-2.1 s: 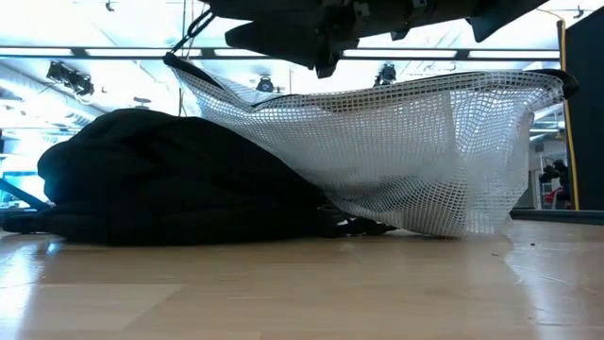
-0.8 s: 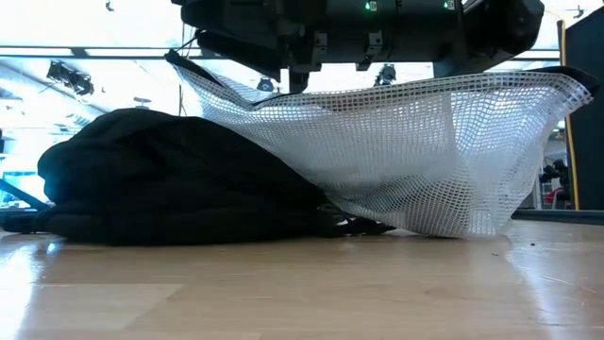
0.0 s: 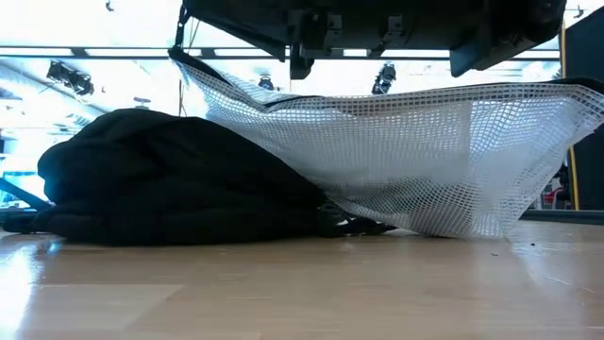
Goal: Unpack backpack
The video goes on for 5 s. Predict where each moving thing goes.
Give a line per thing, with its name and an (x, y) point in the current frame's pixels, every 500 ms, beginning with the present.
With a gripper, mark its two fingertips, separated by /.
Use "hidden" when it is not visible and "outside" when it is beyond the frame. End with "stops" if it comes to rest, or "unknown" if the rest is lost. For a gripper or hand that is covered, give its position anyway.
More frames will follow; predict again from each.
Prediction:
large white mesh zipper pouch: (397, 150) (399, 151) (400, 152) (401, 153) (396, 148) (390, 142) (387, 138) stops
small white mesh pouch: (359, 159) (359, 159) (361, 160) (361, 160) (362, 157) (365, 154) (367, 153) stops
robot's left gripper: outside outside (188, 45)/(157, 46) (208, 72)/(179, 76) (213, 83)/(211, 84) (212, 83)/(212, 83) (222, 56)/(222, 56) (214, 18)/(191, 17) (249, 10)/(221, 7) (261, 28)/(246, 32) (260, 18)/(254, 19)
robot's right gripper: (188, 3)/(188, 3) outside outside outside outside outside outside outside outside stops

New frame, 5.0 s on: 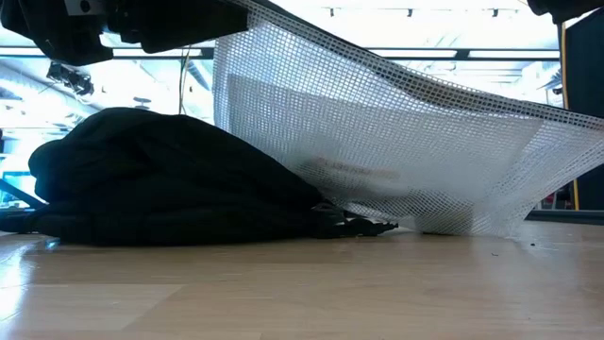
robot's left gripper: (260, 18)/(254, 19) (261, 16)/(251, 18) (262, 4)/(250, 5) (255, 9)/(252, 10) (253, 12)/(253, 12) (258, 21)/(258, 21) (266, 27)/(266, 27) (268, 25)/(268, 25) (268, 27)/(268, 27) stops
robot's right gripper: outside outside outside outside outside outside outside (291, 53)/(299, 64) (287, 12)/(290, 15) (272, 51)/(282, 54) (240, 55)/(268, 69)

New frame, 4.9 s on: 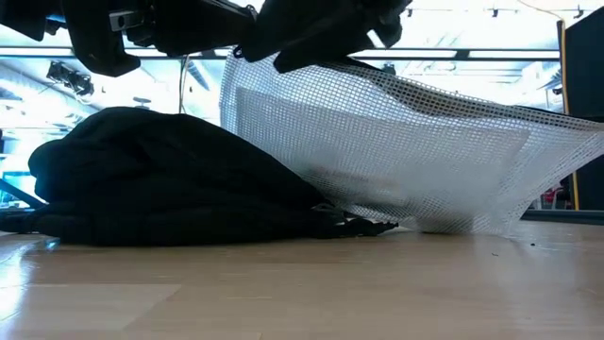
robot's left gripper: (267, 30)/(267, 30) (267, 31)/(267, 31) (267, 32)/(267, 32) (266, 35)/(266, 35) (263, 32)/(263, 32) outside outside (373, 41)/(371, 66) (360, 41)/(361, 58) (360, 19)/(360, 20) (349, 32)/(349, 32)
robot's right gripper: (249, 58)/(275, 69) (228, 44)/(251, 59) (228, 48)/(243, 56) (265, 61)/(266, 62) (356, 80)/(356, 80) (447, 121)/(447, 121) (423, 125)/(423, 125) (415, 124)/(415, 124) (414, 122)/(414, 122) (414, 122)/(414, 122) (419, 122)/(419, 122)

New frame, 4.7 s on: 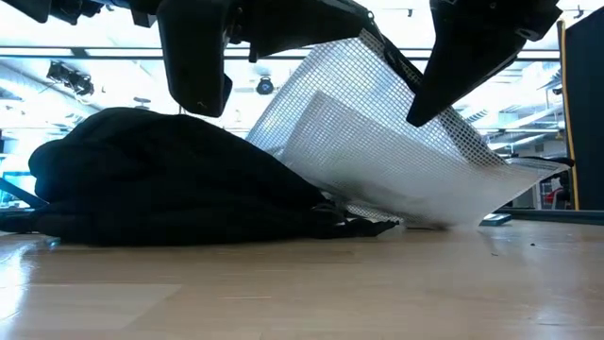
black backpack: (173, 185) (160, 185) (147, 186) (140, 186) stops
large white mesh zipper pouch: (388, 144) (380, 133) (371, 122) (371, 122) (379, 137) (377, 154) (376, 156) (370, 164) (366, 158) (361, 152) (357, 146)
small white mesh pouch: (381, 167) (373, 157) (365, 147) (357, 146) (351, 160) (349, 175) (349, 176) (349, 182) (344, 178) (338, 173) (332, 169)
robot's left gripper: (360, 19)/(360, 19) (343, 37)/(343, 37) outside (224, 8)/(224, 8) (232, 33)/(232, 33) (233, 32)/(233, 32) (234, 35)/(234, 35) (231, 33)/(231, 33) (236, 21)/(230, 24) (259, 34)/(254, 36) (273, 26)/(272, 25)
robot's right gripper: (414, 122)/(414, 122) (434, 113)/(434, 113) (501, 123)/(501, 123) outside outside (435, 73)/(433, 77) (302, 97)/(313, 106) (320, 159)/(327, 155) (314, 108)/(315, 108) (306, 103)/(306, 103) (306, 106)/(306, 106)

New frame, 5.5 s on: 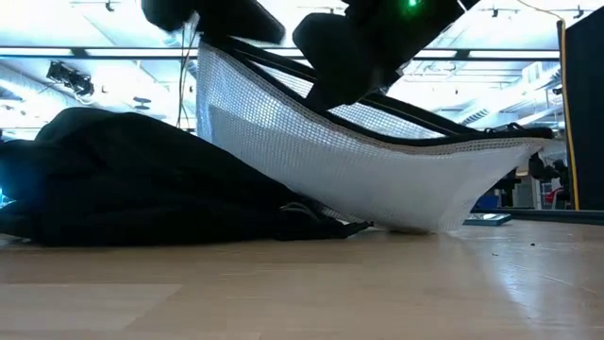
black backpack: (140, 186) (140, 186) (144, 186) (156, 186) (165, 186) stops
large white mesh zipper pouch: (356, 147) (357, 149) (363, 153) (375, 155) (381, 156) (374, 157) (364, 158) (357, 152) stops
small white mesh pouch: (331, 170) (326, 170) (330, 171) (349, 172) (357, 173) (360, 172) (365, 171) (376, 156) (364, 165) stops
robot's left gripper: (283, 36)/(285, 41) (269, 107)/(268, 119) (264, 140)/(263, 142) (307, 135)/(307, 135) (326, 101)/(326, 101) (314, 111)/(314, 111) (309, 106)/(310, 106) (303, 76)/(304, 77) (304, 77)/(304, 78) (304, 78)/(304, 79) (301, 83)/(301, 84)
robot's right gripper: (305, 111)/(305, 111) (305, 102)/(305, 102) (319, 102)/(319, 102) (331, 4)/(337, 7) (342, 102)/(345, 102) (393, 178)/(393, 178) (461, 205)/(461, 204) (475, 197)/(476, 196) (411, 184)/(413, 180) (341, 146)/(347, 144) (310, 56)/(315, 66)

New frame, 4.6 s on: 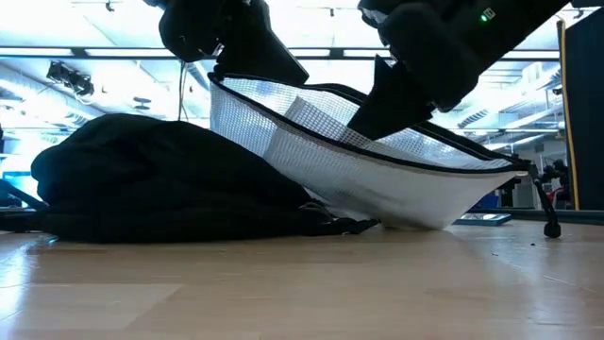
small white mesh pouch: (362, 168) (362, 166) (363, 166) (368, 157) (425, 76) (437, 29) (429, 8) (418, 65) (457, 157) (443, 170) (431, 179)
robot's left gripper: (304, 79)/(304, 80) (301, 83)/(301, 84) (299, 85)/(299, 86) (297, 88)/(297, 89) (294, 92)/(294, 94) (294, 92)/(294, 93) (291, 96)/(290, 98) stops
robot's right gripper: (340, 145)/(346, 144) (311, 60)/(316, 69) (304, 139)/(311, 140) (307, 104)/(307, 104) outside outside outside (352, 33)/(352, 33) (414, 99)/(414, 99) (461, 146)/(461, 146) (346, 45)/(346, 45)

